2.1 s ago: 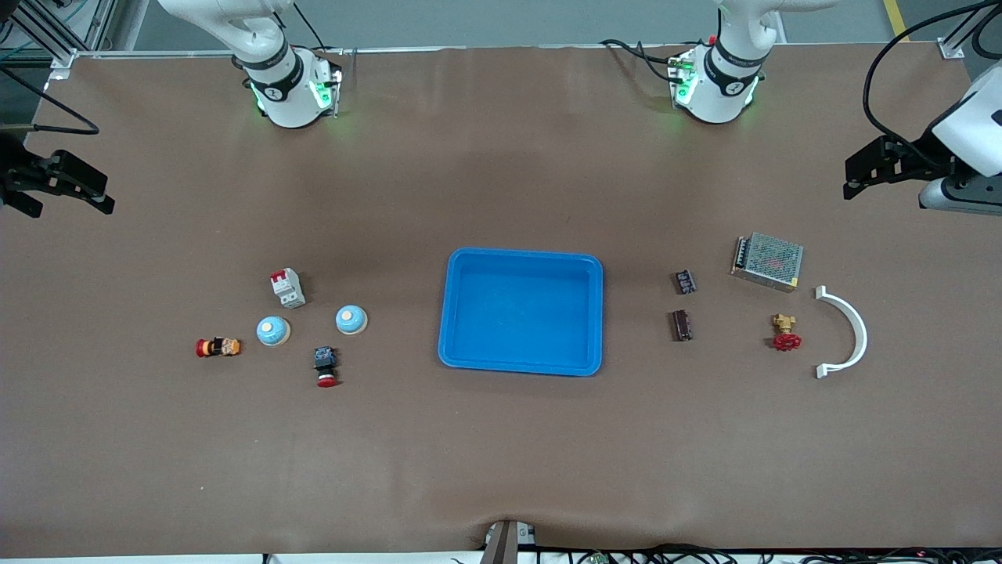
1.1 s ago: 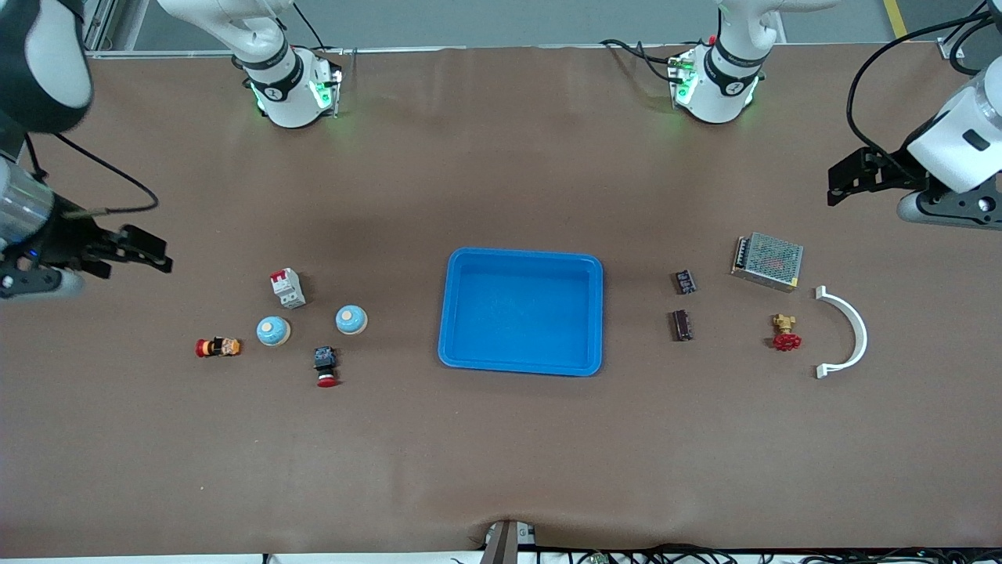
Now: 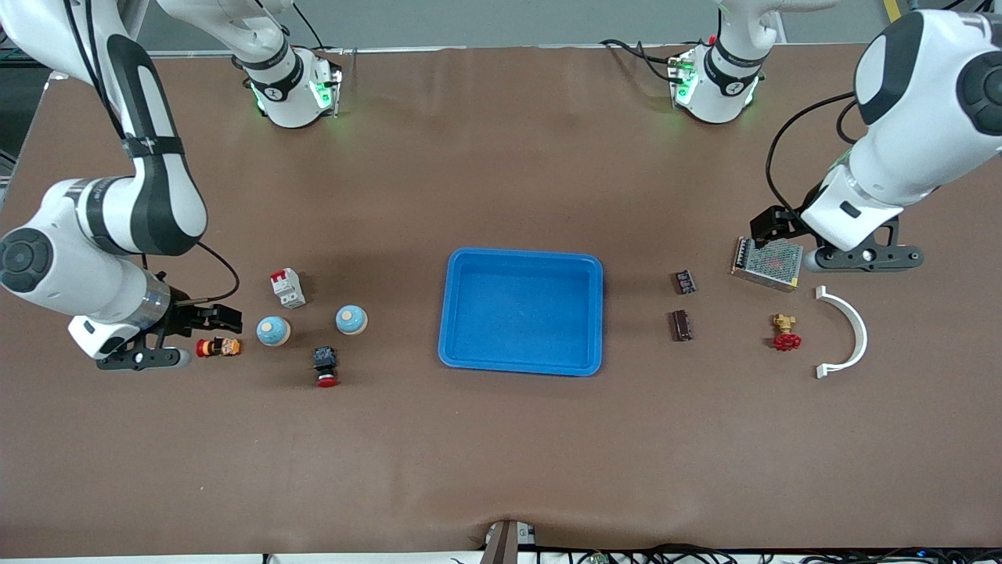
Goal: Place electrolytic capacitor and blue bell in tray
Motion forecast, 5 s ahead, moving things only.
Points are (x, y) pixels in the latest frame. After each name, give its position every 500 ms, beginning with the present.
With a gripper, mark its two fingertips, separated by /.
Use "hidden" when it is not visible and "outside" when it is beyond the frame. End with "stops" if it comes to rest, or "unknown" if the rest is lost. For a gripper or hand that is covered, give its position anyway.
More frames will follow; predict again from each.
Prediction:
blue bell: (272, 331) (272, 331) (272, 331) (272, 331) (272, 331) (272, 331) (272, 331) (272, 331) (272, 331) (278, 331) (313, 320)
robot's left gripper: (759, 244)/(815, 243) (740, 254)/(791, 252) (726, 253)/(774, 248) (709, 256)/(753, 251) (698, 257)/(741, 253) (691, 264)/(732, 257) (680, 273)/(719, 266) (674, 279)/(712, 271) (671, 280)/(708, 273) (667, 284)/(703, 276) (667, 285)/(701, 278)
robot's right gripper: (191, 332)/(238, 329) (214, 333)/(259, 329) (222, 334)/(266, 331) (228, 334)/(270, 329) (234, 335)/(276, 329) (240, 334)/(281, 328) (243, 333)/(283, 327) (247, 333)/(287, 327) (257, 333)/(286, 329) stops

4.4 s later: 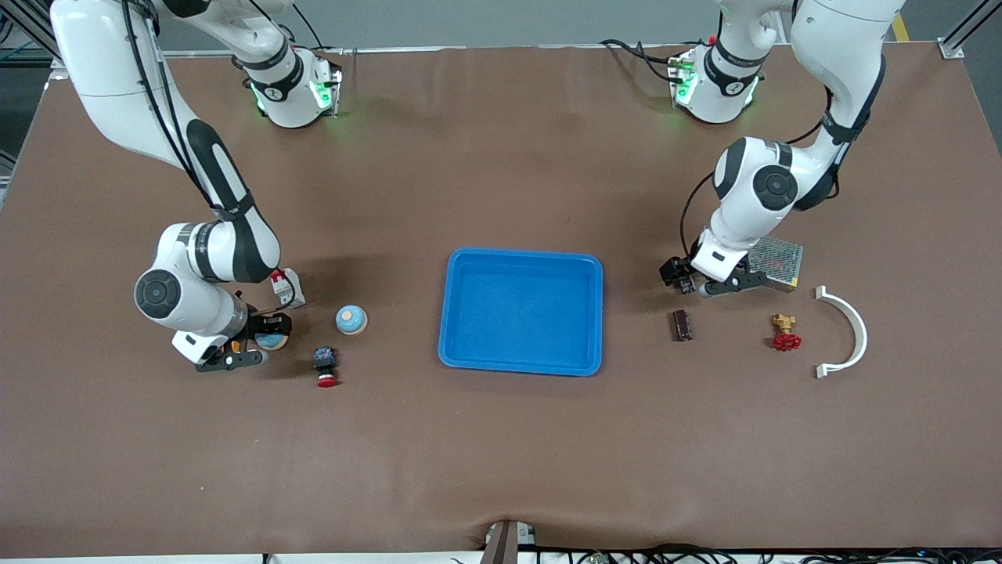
blue bell: (271, 334) (307, 322) (343, 310) (381, 298) (427, 286) (459, 279) (473, 281) (479, 283) stops
short black electrolytic capacitor: (684, 282) (684, 282) (684, 282) (685, 282) (689, 283) (694, 284) (682, 287) (656, 286) (627, 280) (600, 275) (585, 282)
robot's left gripper: (668, 283)/(704, 276) (666, 285)/(702, 278) (671, 285)/(695, 280) (676, 285)/(689, 282) (677, 286)/(690, 284) (690, 288)/(702, 281) (675, 293)/(683, 281) (659, 296)/(662, 282) (631, 293)/(630, 279) (587, 275)/(585, 261) (571, 285)/(570, 271)
robot's right gripper: (256, 336)/(285, 332) (249, 337)/(280, 334) (316, 315)/(347, 319) (369, 293)/(399, 302) (420, 277)/(450, 287) (441, 271)/(469, 281) (463, 271)/(490, 280) (465, 275)/(492, 285) (467, 276)/(494, 286) (466, 275)/(502, 288) (419, 271)/(462, 281)

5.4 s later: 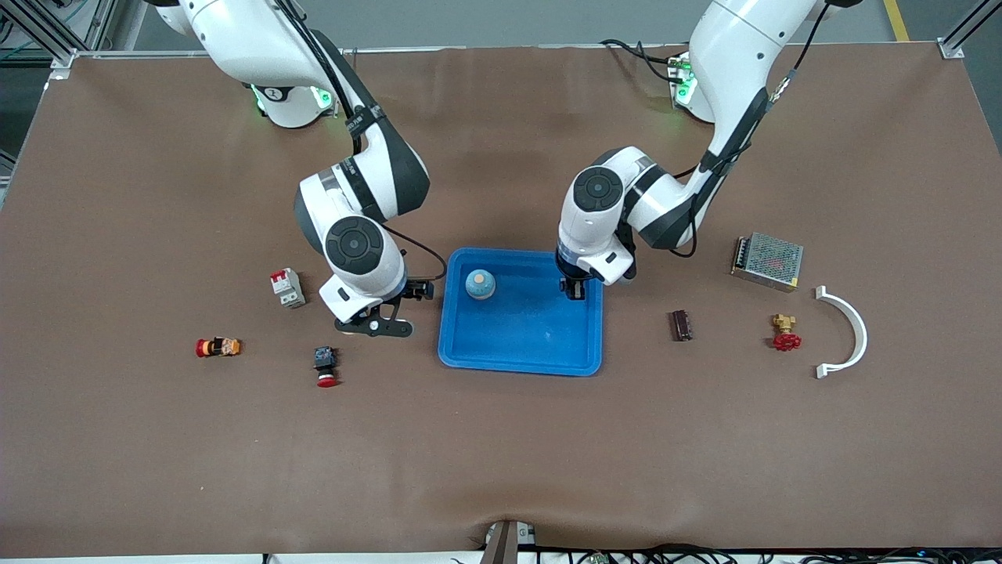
robot's left gripper: (570, 292)/(569, 278) (568, 295)/(568, 281) (564, 291)/(564, 278) (565, 293)/(565, 280) (564, 304)/(564, 275) (566, 311)/(566, 273) (587, 317)/(594, 279) (599, 313)/(620, 278) (633, 312)/(664, 283) (678, 327)/(716, 304) (699, 336)/(741, 320)
robot's right gripper: (372, 291)/(418, 295) (342, 309)/(388, 306) (323, 324)/(368, 317) (324, 327)/(366, 318) (315, 329)/(357, 321) (318, 328)/(359, 319) (328, 321)/(368, 312) (329, 322)/(369, 313) (330, 322)/(369, 314) stops

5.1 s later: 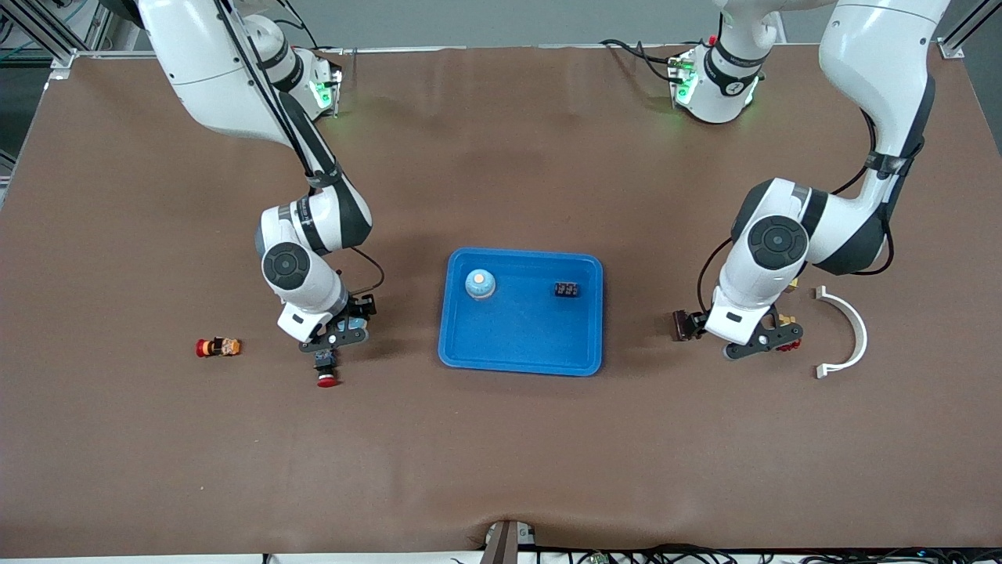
blue bell: (351, 320) (359, 317) (393, 307) (422, 307) (444, 316) (461, 319) (469, 321) stops
long dark brown electrolytic capacitor: (681, 326) (681, 326) (681, 326) (681, 326) (681, 326) (681, 326) (681, 326) (681, 326) (678, 326) (675, 326) (661, 331)
robot's left gripper: (699, 335)/(741, 320) (700, 334)/(744, 326) (689, 332)/(731, 326) (682, 325)/(722, 319) (662, 323)/(701, 316) (659, 326)/(698, 319) (659, 330)/(697, 323) (659, 331)/(697, 324) (668, 332)/(687, 328) (671, 332)/(684, 329) (665, 336)/(679, 331)
robot's right gripper: (337, 323)/(365, 317) (339, 317)/(368, 312) (378, 301)/(409, 302) (411, 299)/(441, 303) (429, 308)/(458, 314) (446, 313)/(475, 320) (456, 317)/(483, 324) (461, 317)/(488, 324) (462, 317)/(489, 324) (456, 315)/(495, 326) (455, 305)/(496, 315)

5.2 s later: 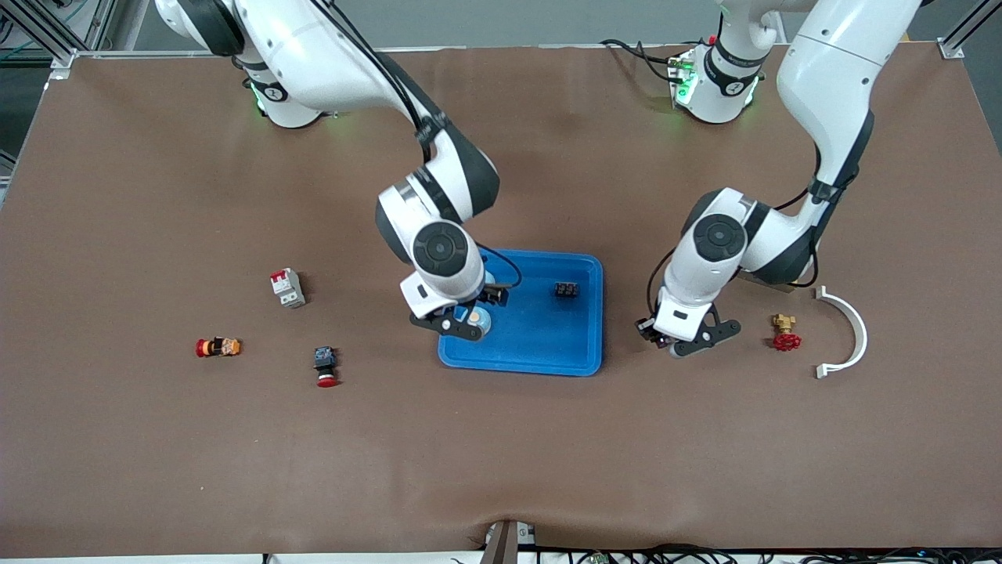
long dark brown electrolytic capacitor: (653, 334) (640, 337) (615, 332) (590, 328) (567, 325) stops
robot's left gripper: (652, 339)/(666, 333) (638, 345)/(646, 333) (610, 336)/(612, 321) (576, 325)/(576, 310) (568, 332)/(567, 317) (567, 334)/(567, 319) (564, 336)/(564, 322) (564, 337)/(565, 322) (562, 343)/(564, 316) (570, 352)/(571, 313) (598, 358)/(604, 315)
robot's right gripper: (449, 288)/(491, 299) (389, 211)/(442, 221) (291, 171)/(349, 171) (200, 169)/(259, 163) (127, 184)/(187, 183) (82, 191)/(142, 190) (74, 193)/(134, 192) (71, 194)/(132, 194) stops

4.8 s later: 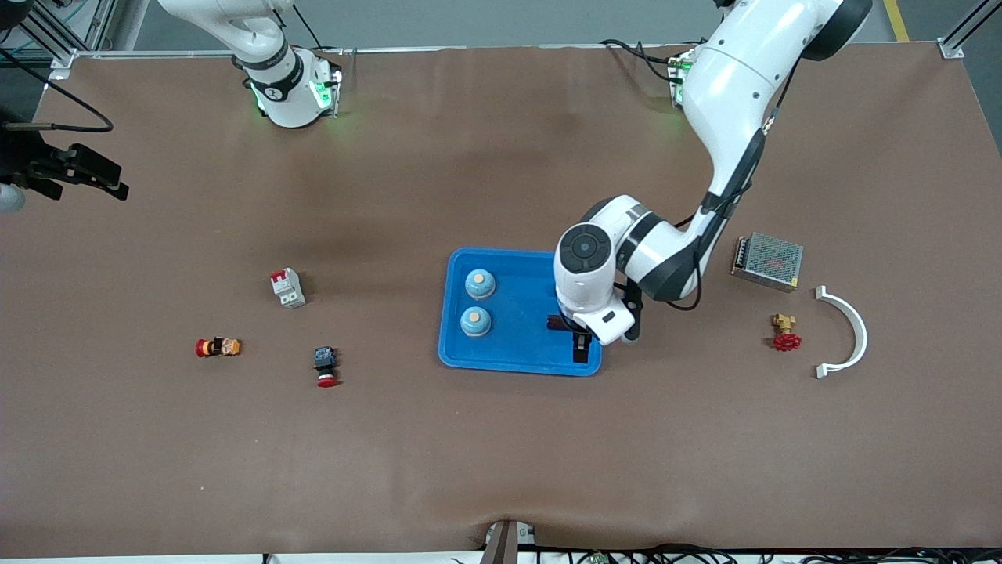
robot's left gripper: (581, 354)/(584, 312) (621, 368)/(629, 325) (678, 392)/(690, 348) (742, 409)/(757, 365) (762, 413)/(779, 370) (790, 392)/(829, 363) (823, 345)/(876, 332) (793, 295)/(850, 288) (824, 242)/(888, 240) (830, 217)/(897, 221) (834, 194)/(902, 199)

